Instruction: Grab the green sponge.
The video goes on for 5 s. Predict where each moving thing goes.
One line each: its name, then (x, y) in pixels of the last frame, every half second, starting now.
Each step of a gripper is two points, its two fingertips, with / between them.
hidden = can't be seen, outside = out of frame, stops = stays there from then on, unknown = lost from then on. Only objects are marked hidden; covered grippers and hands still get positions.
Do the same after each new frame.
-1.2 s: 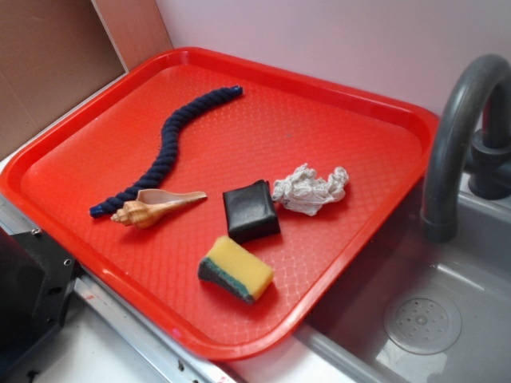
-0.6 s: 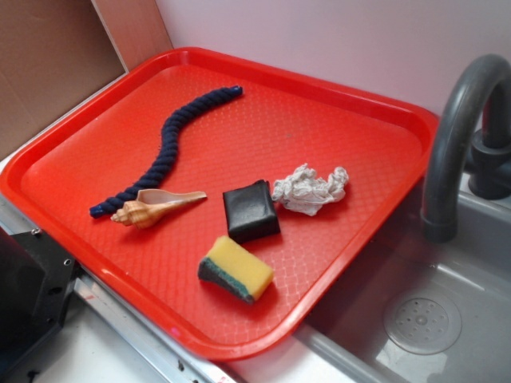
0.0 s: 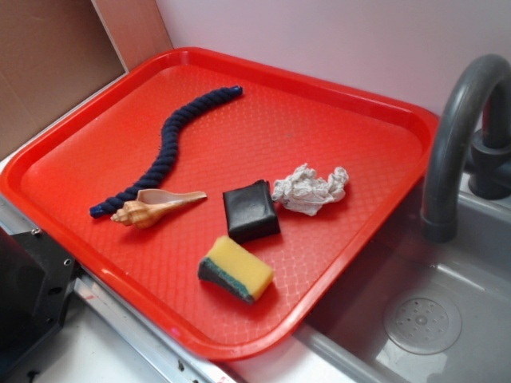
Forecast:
yellow and green sponge: (236, 270) (236, 270) (236, 270) (236, 270) (236, 270) (236, 270) (236, 270) (236, 270) (237, 267) (239, 260) (241, 256)
robot's right gripper: outside outside outside outside/(12, 27) outside/(79, 32) (197, 28)/(175, 75) (233, 110)/(179, 164) (254, 196)/(196, 253) (267, 242)/(215, 298) (264, 258)/(219, 311) (256, 259)/(233, 288)

